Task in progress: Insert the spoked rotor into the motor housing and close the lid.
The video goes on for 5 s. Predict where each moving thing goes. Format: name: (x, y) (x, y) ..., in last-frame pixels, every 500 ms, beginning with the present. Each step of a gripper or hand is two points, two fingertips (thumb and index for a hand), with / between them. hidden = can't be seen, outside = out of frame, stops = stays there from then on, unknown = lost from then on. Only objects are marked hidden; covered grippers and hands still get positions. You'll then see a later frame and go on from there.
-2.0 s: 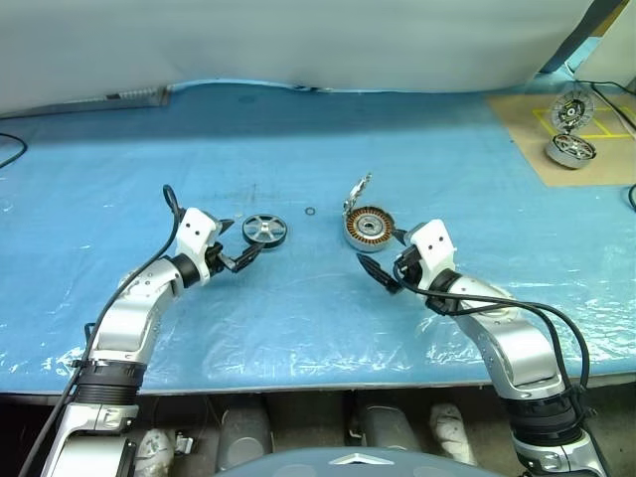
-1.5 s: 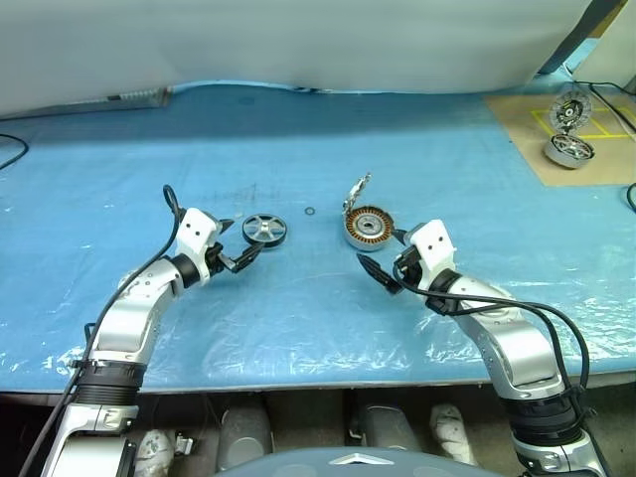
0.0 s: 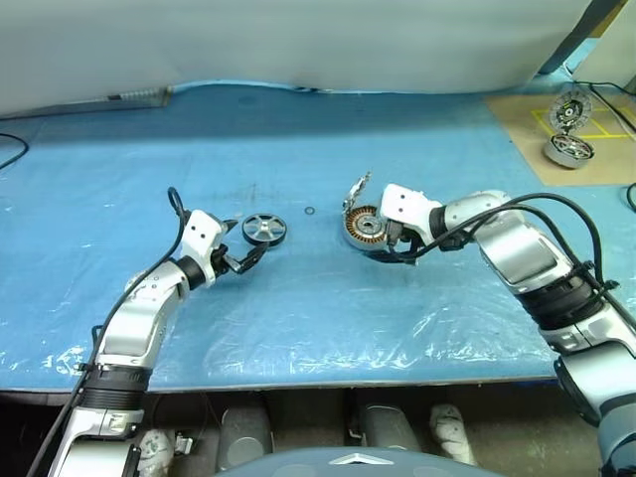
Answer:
motor housing with copper coils: (369, 229) (369, 229) (369, 229) (347, 237) (332, 242) (333, 239) (334, 236) (334, 239) (330, 248) (327, 258) (326, 262)
round motor lid: (357, 192) (356, 190) (356, 190) (346, 200) (339, 204) (338, 200) (338, 196) (334, 198) (324, 210) (315, 222) (311, 226)
right gripper: (364, 253)/(376, 214) (372, 256)/(374, 219) (368, 257)/(369, 219) (338, 260)/(348, 225) (318, 261)/(337, 229) (321, 259)/(346, 227) (325, 256)/(356, 225) (338, 264)/(366, 237) (342, 267)/(369, 237) (347, 269)/(372, 237) (342, 283)/(358, 244)
human hand: outside outside outside outside outside outside (381, 218)/(375, 210) (389, 242)/(398, 233) (482, 292)/(488, 279) (575, 341)/(578, 325) (614, 365)/(617, 347)

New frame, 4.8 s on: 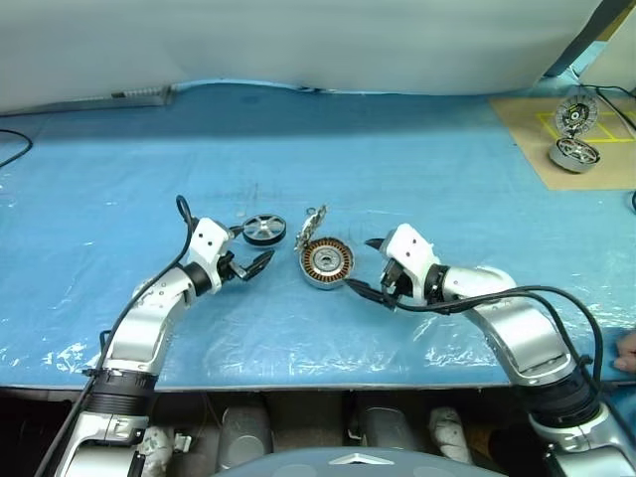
motor housing with copper coils: (326, 262) (325, 262) (324, 262) (325, 261) (331, 258) (347, 249) (353, 246) (354, 248) stops
round motor lid: (311, 227) (311, 226) (310, 226) (313, 225) (331, 223) (360, 213) (367, 209) stops
left gripper: (244, 228)/(274, 250) (244, 228)/(275, 250) (244, 228)/(275, 250) (244, 229)/(275, 250) (244, 229)/(275, 250) (244, 229)/(275, 251) (244, 230)/(275, 251) (242, 219)/(272, 242) (268, 196)/(294, 219) (300, 185)/(322, 208) (310, 196)/(332, 215)
right gripper: (344, 280)/(365, 242) (340, 287)/(349, 247) (336, 293)/(333, 252) (332, 292)/(325, 252) (333, 281)/(334, 244) (334, 263)/(347, 233) (326, 263)/(343, 225) (335, 269)/(361, 236) (349, 266)/(381, 242) (354, 262)/(386, 241) (355, 262)/(388, 242)

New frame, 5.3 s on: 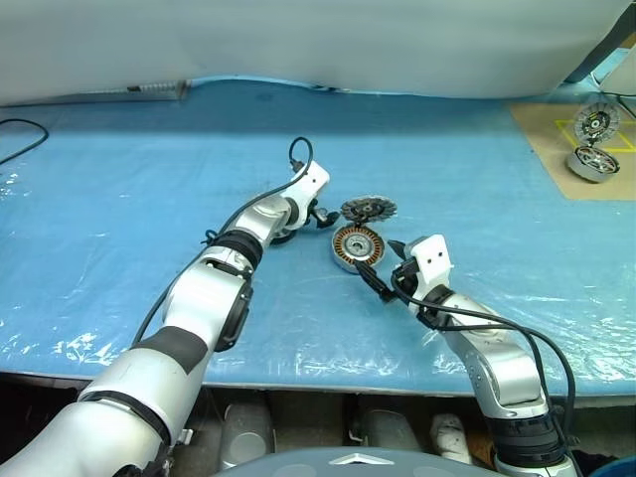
small ring washer: (323, 212) (323, 212) (323, 212) (324, 206) (318, 177) (291, 172) (324, 240) (357, 241) stops
left gripper: (316, 197)/(339, 215) (317, 203)/(338, 220) (321, 206)/(332, 216) (323, 203)/(328, 208) (317, 174)/(320, 179) (290, 168)/(293, 175) (323, 234)/(327, 245) (355, 235)/(360, 246) (354, 236)/(359, 246) (352, 235)/(357, 246) (345, 225)/(355, 247)
right gripper: (355, 261)/(388, 241) (356, 260)/(389, 241) (356, 259)/(390, 241) (356, 259)/(389, 241) (354, 258)/(388, 240) (353, 258)/(387, 240) (364, 266)/(397, 246) stops

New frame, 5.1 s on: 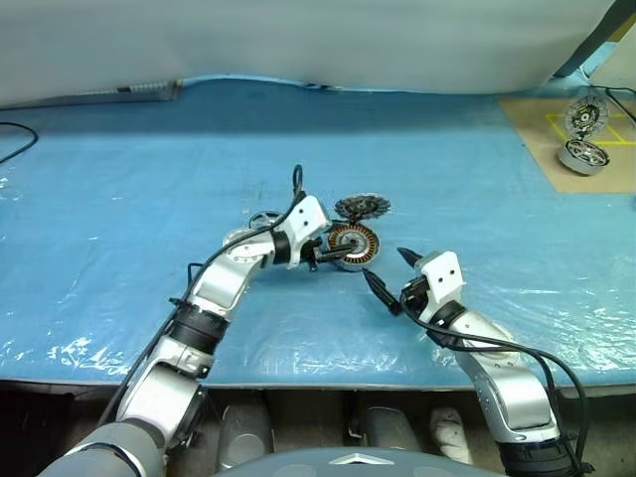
left gripper: (344, 224)/(355, 247) (328, 240)/(330, 246) (314, 244)/(316, 248) (305, 248)/(307, 251) (304, 256)/(306, 259) (306, 257)/(308, 260) (304, 256)/(306, 259) (276, 224)/(278, 227) (264, 207)/(270, 211) (276, 214)/(286, 219) (271, 221)/(283, 230)
right gripper: (363, 268)/(396, 248) (366, 247)/(382, 236) (357, 241)/(362, 236) (347, 245)/(351, 240) (346, 244)/(350, 239) (347, 241)/(351, 237) (345, 242)/(349, 237) (344, 243)/(348, 238) (345, 246)/(349, 242) (348, 251)/(352, 247) (349, 252)/(353, 248)

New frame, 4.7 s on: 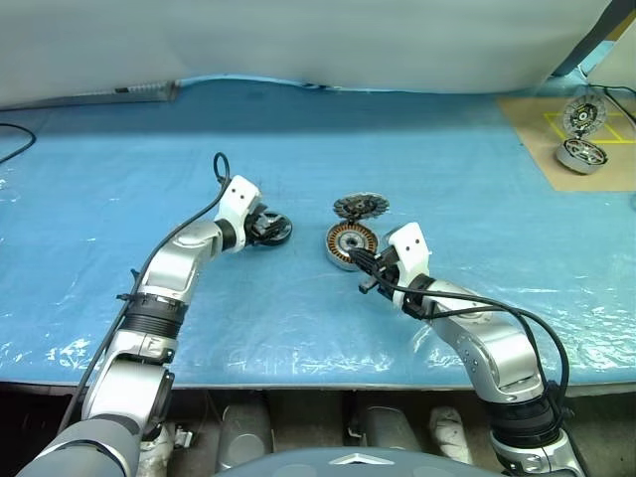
spoked rotor: (270, 228) (268, 229) (267, 230) (266, 224) (296, 236) (352, 238) (357, 236) (358, 235) (352, 235) (349, 235) (346, 236)
left gripper: (275, 218)/(286, 225) (268, 223)/(280, 233) (266, 227)/(276, 236) (266, 223)/(273, 229) (295, 233)/(298, 240) (349, 232)/(355, 242) (354, 231)/(359, 241) (355, 229)/(360, 239) (351, 230)/(356, 240) (348, 231)/(353, 241) (345, 231)/(350, 242)
right gripper: (349, 252)/(353, 248) (349, 252)/(353, 248) (349, 252)/(353, 248) (352, 250)/(356, 246) (368, 258)/(372, 254) (380, 267)/(384, 263) (379, 268)/(383, 264) stops

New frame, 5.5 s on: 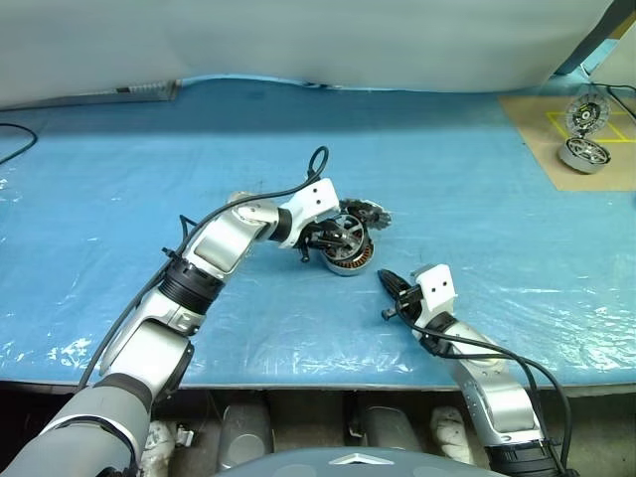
round motor lid: (365, 214) (361, 212) (359, 211) (356, 210) (352, 214) (345, 231) (339, 242) stops
left gripper: (343, 231)/(348, 242) (331, 241)/(335, 250) (317, 254)/(319, 259) (304, 258)/(306, 262) (301, 256)/(303, 260) (298, 255)/(300, 259) (296, 255)/(298, 259) (293, 257)/(295, 261) (291, 260)/(293, 263) (289, 263)/(291, 266) (288, 264)/(290, 267)
right gripper: (378, 272)/(382, 269) (380, 265)/(384, 262) (384, 256)/(388, 252) (392, 208)/(397, 204) (357, 203)/(362, 199) (335, 226)/(340, 222) (327, 237)/(336, 231) (319, 244)/(347, 228) stops

